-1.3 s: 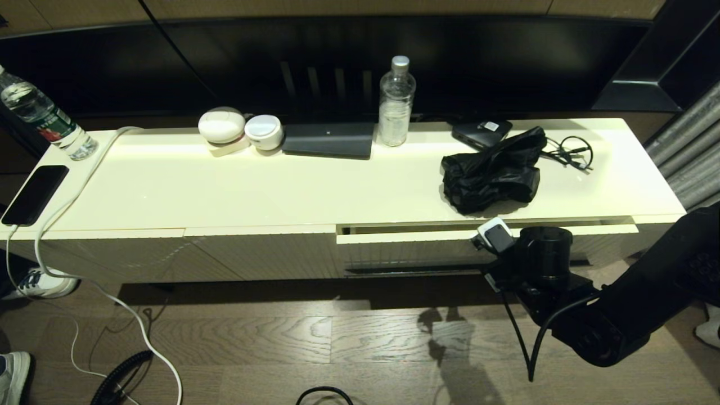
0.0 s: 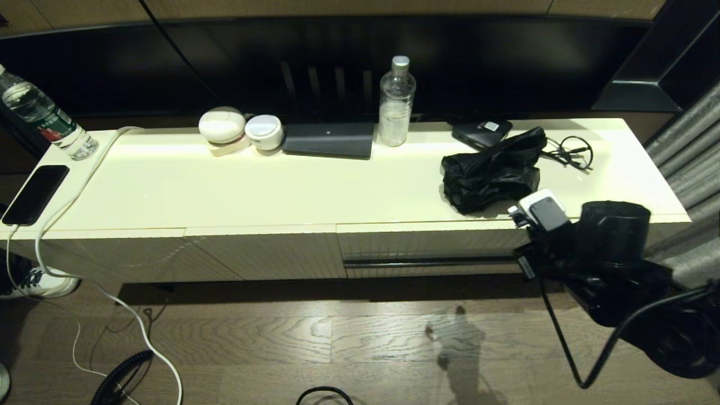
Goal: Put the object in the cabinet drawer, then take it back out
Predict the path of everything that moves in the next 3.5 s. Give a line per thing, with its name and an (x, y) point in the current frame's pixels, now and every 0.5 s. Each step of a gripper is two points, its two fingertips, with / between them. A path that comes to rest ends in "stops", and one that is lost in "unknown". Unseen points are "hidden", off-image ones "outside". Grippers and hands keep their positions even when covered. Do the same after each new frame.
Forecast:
robot's right gripper: (530, 230)/(531, 229) (695, 248)/(697, 247) outside outside outside outside outside outside

